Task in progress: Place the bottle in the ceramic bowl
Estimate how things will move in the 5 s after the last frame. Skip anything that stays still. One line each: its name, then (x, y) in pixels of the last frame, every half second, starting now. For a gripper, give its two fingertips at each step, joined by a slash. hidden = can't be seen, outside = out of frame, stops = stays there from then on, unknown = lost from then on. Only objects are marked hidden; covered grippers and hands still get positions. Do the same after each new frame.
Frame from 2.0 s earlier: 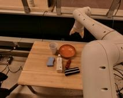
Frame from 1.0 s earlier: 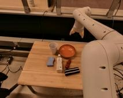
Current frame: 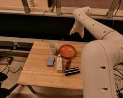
robot's right gripper: (70, 35)/(80, 37) (64, 35)/(74, 36) (55, 38)/(67, 39) (52, 43)/(63, 42) (49, 44)/(60, 43) (43, 48)/(55, 48) (41, 51)/(52, 51) (41, 51)/(52, 51) (45, 52)/(56, 52) (51, 52)/(61, 52) (56, 53)/(66, 54)

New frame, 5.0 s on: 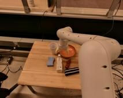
white plastic bottle: (60, 64) (60, 64) (60, 64) (60, 64) (60, 64) (59, 64) (58, 62) (60, 53) (61, 49) (63, 47) (66, 46)
robot's right gripper: (56, 53)/(66, 54) (56, 55)/(66, 55) (51, 59)/(61, 58) (52, 60)/(62, 59) (54, 61)/(64, 61) (56, 61)/(59, 61) (56, 59)/(57, 59) (59, 51)/(60, 51) (59, 48)/(60, 48) (63, 46)/(63, 46) (65, 45)/(66, 46)

